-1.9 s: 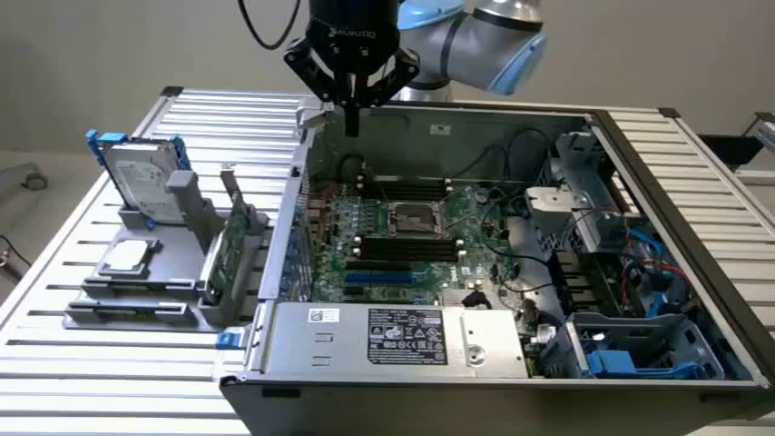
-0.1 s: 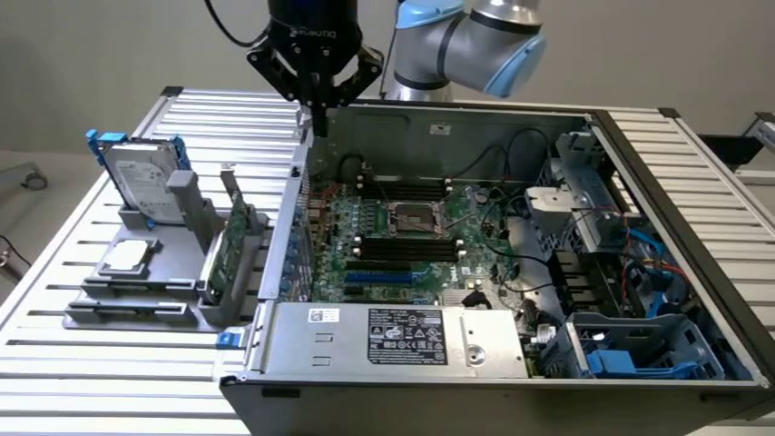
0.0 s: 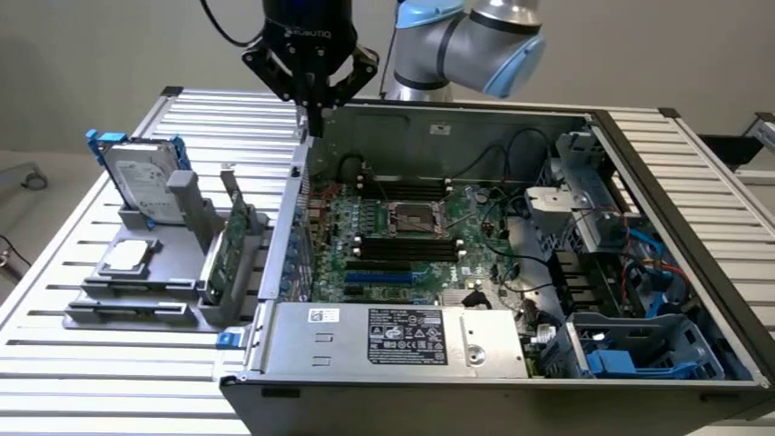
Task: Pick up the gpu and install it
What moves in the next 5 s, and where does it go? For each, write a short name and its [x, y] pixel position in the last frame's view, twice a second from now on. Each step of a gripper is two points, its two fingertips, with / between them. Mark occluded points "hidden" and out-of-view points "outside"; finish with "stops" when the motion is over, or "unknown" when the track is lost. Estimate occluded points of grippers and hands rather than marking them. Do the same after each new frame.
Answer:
gripper: [316, 132]/[316, 132] [296, 134]/[296, 134] [276, 138]/[276, 138] [256, 143]/[256, 143] [237, 146]/[236, 146] [217, 150]/[217, 150] [201, 153]/[200, 153] stops

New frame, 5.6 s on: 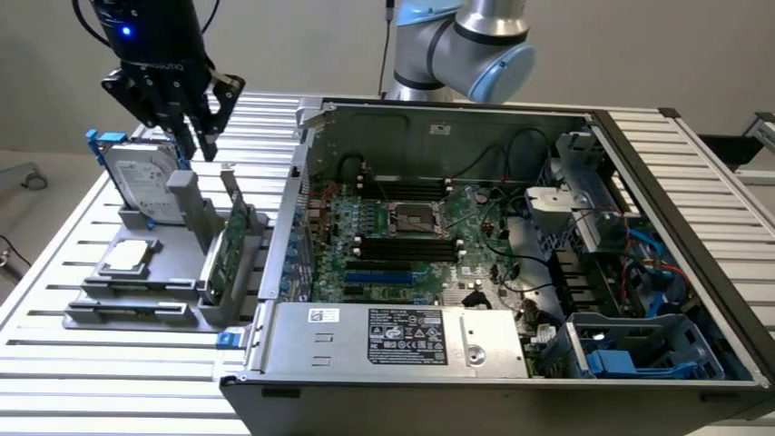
gripper: [208, 157]/[194, 156] [213, 159]/[190, 158] [214, 168]/[190, 166] [214, 177]/[191, 175] [215, 184]/[192, 183] [216, 191]/[194, 190] [218, 198]/[196, 196] [220, 204]/[198, 202] [221, 209]/[200, 208] [223, 215]/[201, 213] [225, 220]/[203, 219]

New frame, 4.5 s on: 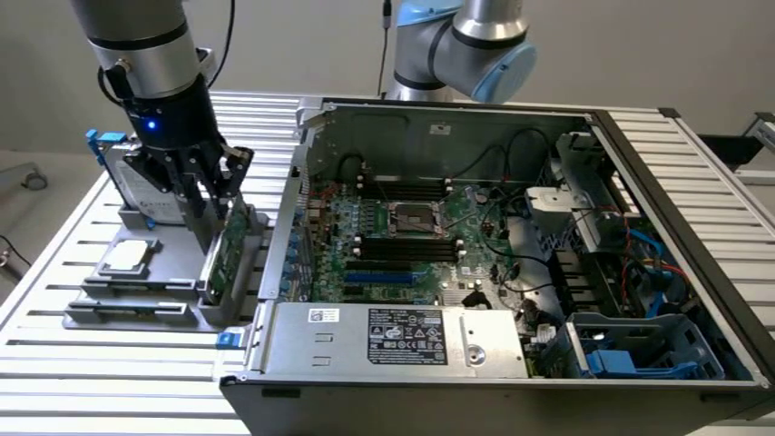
gripper: [223, 215]/[201, 213] [225, 220]/[203, 219] [228, 225]/[206, 224] [229, 231]/[207, 230] [230, 236]/[209, 235] [232, 240]/[211, 239] stops

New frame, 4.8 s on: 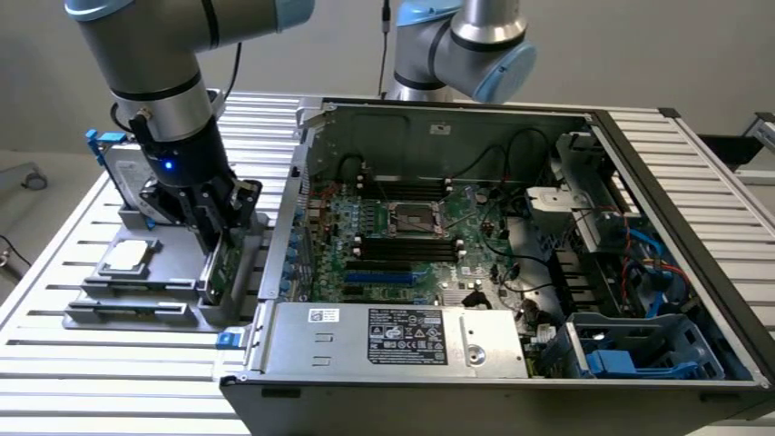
green graphics card: [225, 249] [225, 249] [225, 249] [225, 249] [225, 249] [223, 249] [222, 246] [218, 235] [215, 225] [211, 214] [214, 202]
gripper: [233, 243]/[212, 243] [233, 243]/[212, 243] [229, 243]/[216, 243] [229, 243]/[216, 243] [229, 243]/[216, 243] [229, 243]/[216, 242] [227, 237]/[214, 237] [223, 226]/[209, 225] [218, 213]/[204, 213] [214, 199]/[199, 199] [211, 185]/[197, 185]

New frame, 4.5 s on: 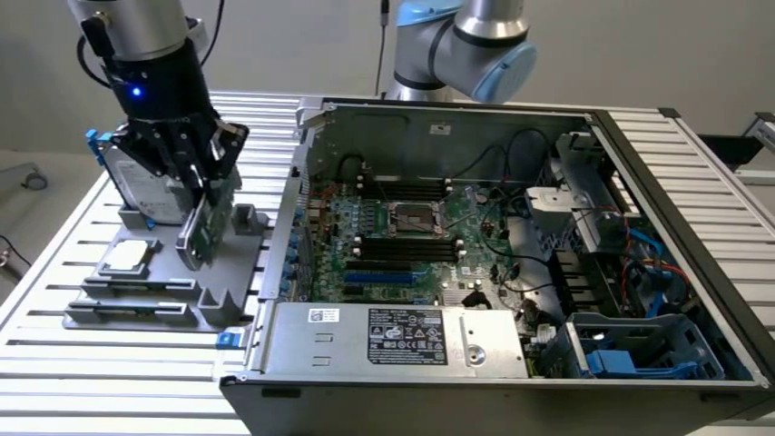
green graphics card: [211, 214] [214, 202] [218, 189] [221, 176] [234, 168] [253, 163] [271, 159] [290, 154] [309, 151] [331, 155] [352, 158]
gripper: [214, 199]/[199, 199] [211, 185]/[197, 185] [213, 169]/[197, 169] [223, 153]/[207, 153] [240, 135]/[223, 135] [259, 118]/[241, 117] [280, 114]/[262, 113] [302, 117]/[285, 116] [325, 124]/[308, 123] [348, 131]/[332, 130] [368, 137]/[352, 136]

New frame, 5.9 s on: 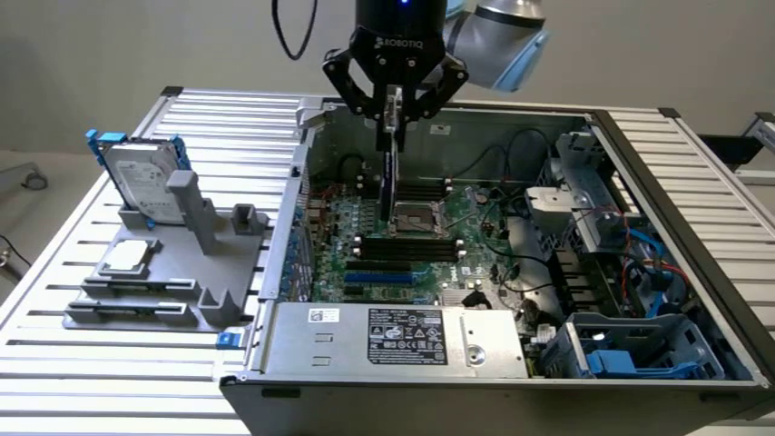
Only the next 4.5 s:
green graphics card: [390, 165] [400, 169] [411, 173] [421, 176] [429, 180] [435, 183] [441, 185] stops
gripper: [395, 146]/[380, 145] [408, 151]/[392, 150] [417, 156]/[402, 156] [426, 161]/[411, 161] [436, 167]/[422, 167] [445, 171]/[431, 171] stops

